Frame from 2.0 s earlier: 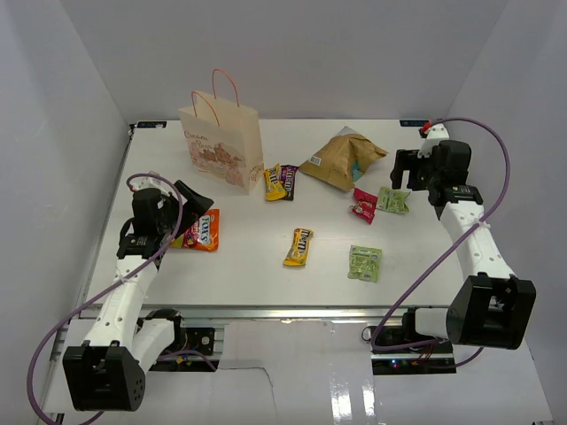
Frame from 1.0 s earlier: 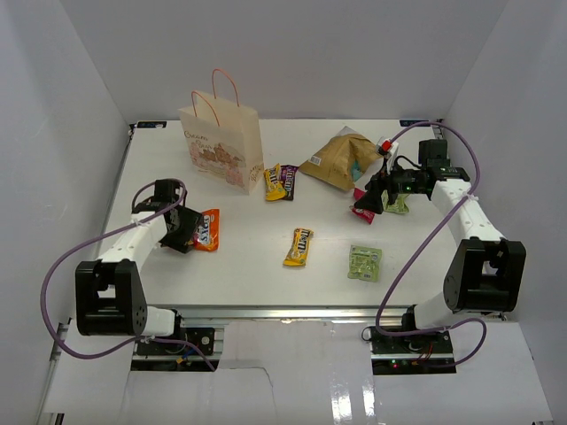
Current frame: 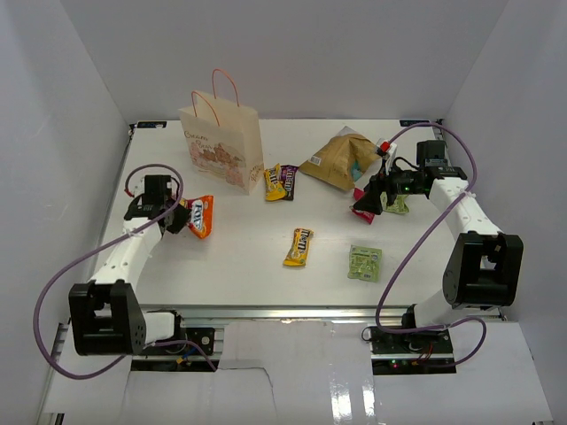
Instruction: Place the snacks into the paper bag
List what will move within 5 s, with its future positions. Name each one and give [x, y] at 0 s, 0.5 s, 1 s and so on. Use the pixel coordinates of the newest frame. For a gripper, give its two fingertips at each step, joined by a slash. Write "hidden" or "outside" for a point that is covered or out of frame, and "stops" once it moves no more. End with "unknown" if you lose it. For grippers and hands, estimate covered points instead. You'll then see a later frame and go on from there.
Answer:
orange Fox's candy bag: [186, 216] [203, 104] [224, 63] [227, 78] [225, 76] [224, 74] [224, 77] [226, 97] [227, 99] [228, 101] hidden
robot's left gripper: [186, 220]/[187, 219] [201, 116]/[202, 115] [221, 71]/[222, 71] [221, 90]/[222, 90] [217, 84]/[218, 84] [217, 78]/[219, 79] [213, 79]/[217, 81] [208, 76]/[219, 81] [206, 75]/[223, 81] [224, 80]/[234, 81] [222, 117]/[235, 118]

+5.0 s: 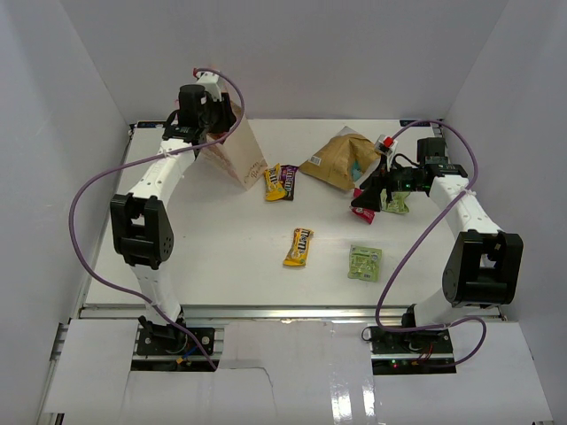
yellow M&M's packet: [299, 247] [299, 247] [299, 247] [298, 246] [295, 233] [268, 169] [225, 87] hidden hidden hidden hidden
robot's left gripper: [222, 117]/[235, 118] [218, 94]/[237, 94] [197, 122]/[225, 122] [193, 198]/[216, 193] [197, 212]/[218, 204] [203, 221]/[223, 214] [207, 225]/[226, 219] [217, 225]/[233, 217] [254, 220]/[273, 214] [264, 183]/[286, 183] [265, 178]/[276, 179]
robot's right gripper: [351, 202]/[359, 187] [341, 208]/[350, 191] [298, 231]/[315, 220] [289, 249]/[309, 246] [298, 239]/[300, 238] [265, 157]/[267, 154] [218, 88]/[221, 83] [217, 105]/[232, 86] [293, 136]/[307, 110] [344, 210]/[358, 192] [345, 212]/[359, 195]

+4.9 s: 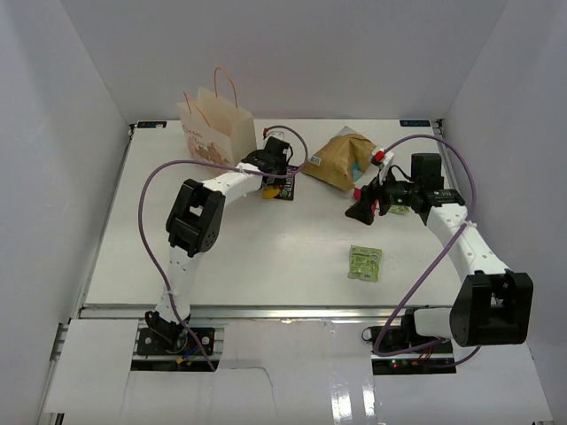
yellow M&M's packet: [273, 182] [271, 188] [259, 156] [236, 140] hidden hidden hidden hidden hidden hidden hidden
green snack packet: [364, 263] [364, 263] [364, 263] [364, 263] [364, 263] [364, 263] [364, 263] [363, 260] [339, 244] [329, 238] [315, 216]
robot's left gripper: [264, 178]/[278, 179] [268, 187]/[273, 187] [240, 102]/[245, 101] [218, 94]/[221, 92] [218, 102]/[236, 92] [227, 137]/[244, 139] [232, 194]/[244, 192] [261, 216]/[272, 211] [306, 241]/[320, 236] [317, 239]/[329, 235] [324, 238]/[327, 237]
robot's right gripper: [345, 212]/[360, 194] [345, 212]/[359, 195] [345, 212]/[359, 195] [345, 212]/[359, 195] [349, 214]/[365, 202] [355, 251]/[370, 239] [358, 269]/[372, 249] [365, 262]/[367, 260] [334, 240]/[336, 236] [326, 239]/[327, 236] [326, 239]/[328, 236]

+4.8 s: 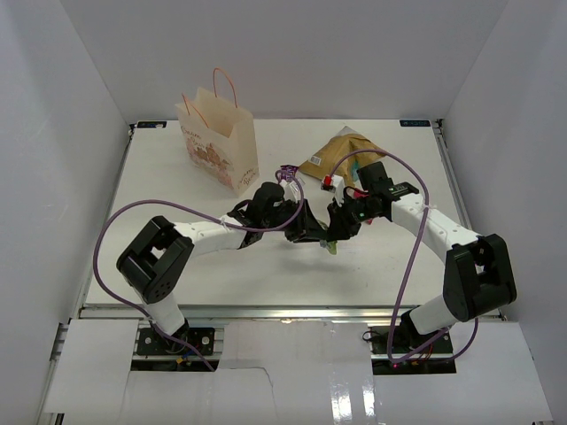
green snack packet: [329, 238] [301, 191] [273, 144] [235, 103] hidden hidden hidden hidden hidden hidden hidden
green snack packet: hidden hidden [393, 200] [393, 200] [393, 200] [393, 200] [393, 200] [392, 196] [374, 193] [346, 208] [333, 210]
robot's left gripper: [321, 237]/[327, 235] [324, 241]/[327, 240] [289, 197]/[293, 196] [226, 92]/[232, 91] [218, 115]/[234, 111] [220, 113]/[244, 108] [239, 173]/[256, 171] [283, 201]/[297, 198] [321, 211]/[335, 207] [335, 213]/[346, 210] [334, 211]/[335, 211]
robot's right gripper: [325, 239]/[327, 235] [326, 243]/[332, 230] [334, 223]/[339, 204] [338, 219]/[345, 201] [347, 214]/[358, 198] [383, 193]/[406, 190] [395, 202]/[413, 205] [399, 203]/[401, 203] [381, 199]/[382, 199] [349, 213]/[349, 212] [341, 214]/[346, 208]

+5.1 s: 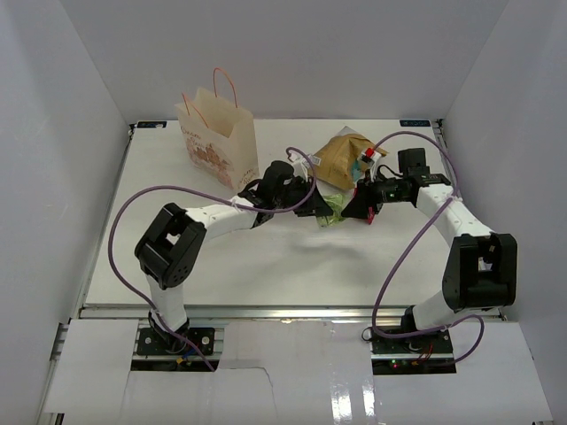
green snack packet: [330, 210] [262, 136] [223, 98] [221, 103] hidden hidden hidden hidden hidden hidden hidden
red snack packet: [364, 205] [364, 205] [364, 205] [364, 205] [363, 205] [360, 208] [352, 209] [334, 217] [329, 220] [293, 185] [233, 109]
robot's left gripper: [330, 211]/[332, 211] [256, 129]/[258, 129] [218, 103]/[221, 102] [206, 113]/[229, 107] [214, 125]/[240, 120] [245, 196]/[262, 188] [290, 220]/[307, 213] [314, 220]/[328, 215] [322, 219]/[323, 219] [299, 202]/[299, 202] [225, 110]/[225, 110]
robot's right gripper: [341, 213]/[347, 206] [344, 202]/[351, 192] [346, 202]/[353, 191] [349, 200]/[362, 192] [356, 210]/[372, 206] [357, 209]/[361, 208] [348, 216]/[350, 214] [328, 229]/[329, 226] [327, 229]/[328, 226] [323, 218]/[327, 205] [323, 209]/[329, 196]

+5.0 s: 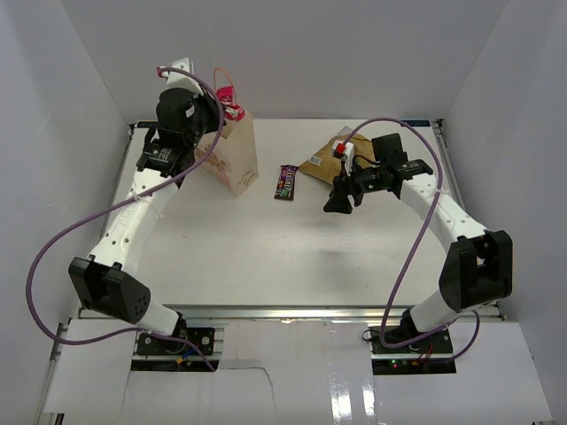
dark purple M&M's packet: [286, 182] [286, 182] [286, 182] [286, 182] [284, 182] [286, 193] [293, 213] [293, 232] [291, 237] stops
robot's left gripper: [223, 106]/[223, 106] [214, 105]/[216, 105] [213, 94]/[241, 89] [189, 167]/[216, 165] [206, 201]/[226, 192] [226, 213]/[241, 203] [253, 230]/[267, 217] [277, 233]/[289, 223] [285, 224]/[286, 223] [285, 227]/[293, 220] [284, 231]/[293, 222]
robot's right gripper: [323, 209]/[329, 196] [325, 197]/[336, 186] [292, 194]/[309, 188] [283, 184]/[300, 181] [286, 183]/[291, 182] [289, 189]/[289, 189] [296, 214]/[296, 214] [294, 231]/[294, 231] stops

